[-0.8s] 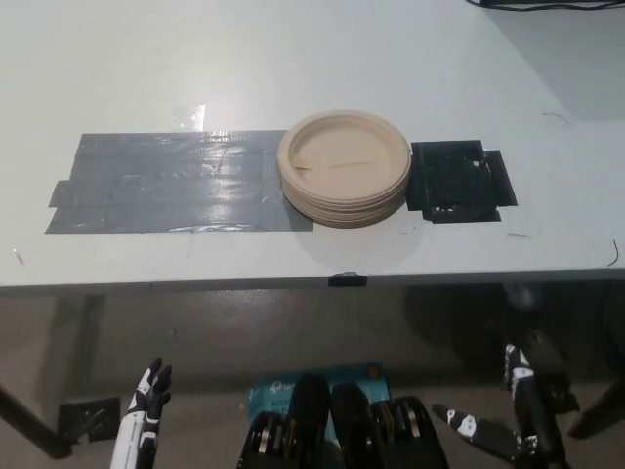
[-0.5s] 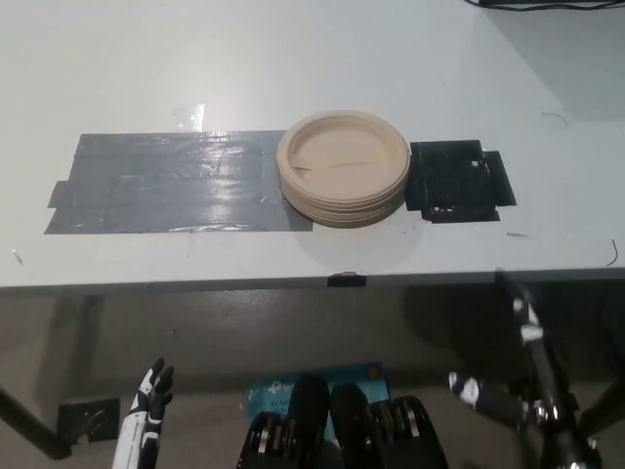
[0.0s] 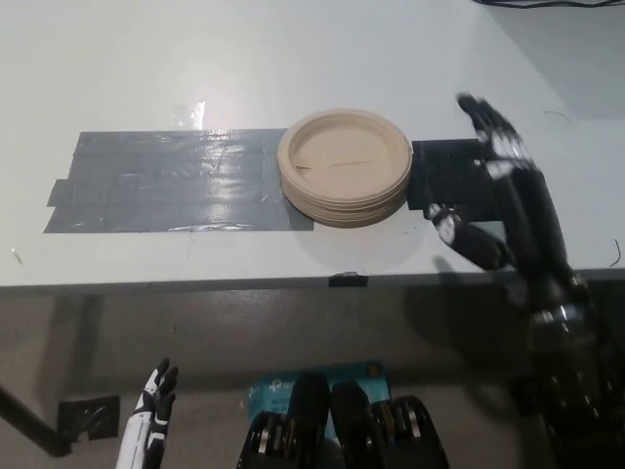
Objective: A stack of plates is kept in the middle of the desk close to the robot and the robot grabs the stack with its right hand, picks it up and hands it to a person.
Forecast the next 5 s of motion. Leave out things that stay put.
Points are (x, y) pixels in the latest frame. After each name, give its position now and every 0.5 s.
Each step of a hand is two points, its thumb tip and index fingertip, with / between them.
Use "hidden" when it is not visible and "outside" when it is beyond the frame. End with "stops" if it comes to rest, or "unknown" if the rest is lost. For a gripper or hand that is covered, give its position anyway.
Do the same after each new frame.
stack of beige plates: (344, 168) (344, 168) (344, 168) (344, 168) (344, 168) (344, 168) (341, 165) (337, 156) (335, 144) (338, 135) (362, 127)
left robot hand: (173, 395)/(167, 360) (176, 385)/(171, 344) (179, 379)/(174, 335) (182, 378)/(176, 334) (185, 379)/(179, 335) (186, 378)/(181, 334) (187, 377)/(182, 333) (187, 376)/(182, 330) (188, 372)/(182, 326) (190, 363)/(185, 317) (192, 356)/(187, 309)
right robot hand: (428, 208)/(459, 97) (395, 195)/(391, 91) (386, 201)/(358, 95) (385, 223)/(353, 116) (372, 234)/(338, 137) (361, 232)/(320, 144) (354, 225)/(314, 152) (352, 214)/(324, 157) (352, 202)/(329, 147) (340, 187)/(326, 140) (338, 167)/(336, 122)

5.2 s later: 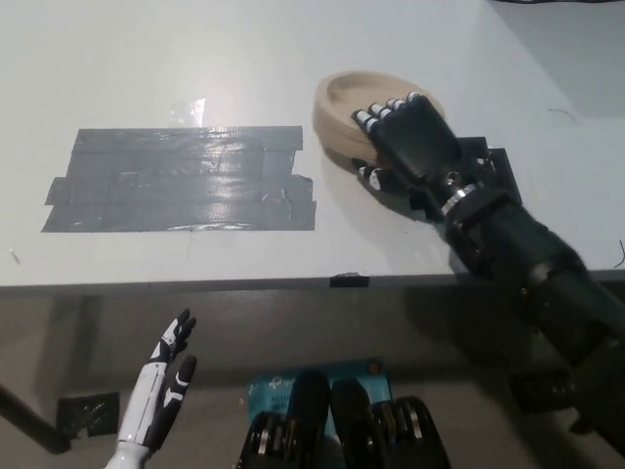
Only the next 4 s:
stack of beige plates: (378, 123) (389, 41) (367, 48) (335, 73) (337, 55) hidden hidden hidden hidden
left robot hand: (192, 357)/(187, 310) (193, 357)/(188, 310) (193, 362)/(188, 316) (193, 371)/(188, 324) (195, 373)/(189, 326) (195, 374)/(190, 327) (196, 371)/(190, 325) (198, 365)/(193, 319) (192, 383)/(189, 338)
right robot hand: (352, 161)/(352, 116) (366, 97)/(369, 42) (352, 116)/(353, 54) (320, 144)/(314, 85) (320, 125)/(314, 66) (329, 154)/(318, 46) (359, 159)/(363, 18) (411, 342)/(447, 192) (434, 444)/(492, 355)
human hand: outside outside outside (331, 28)/(340, 37) (343, 7)/(350, 17) outside outside outside outside

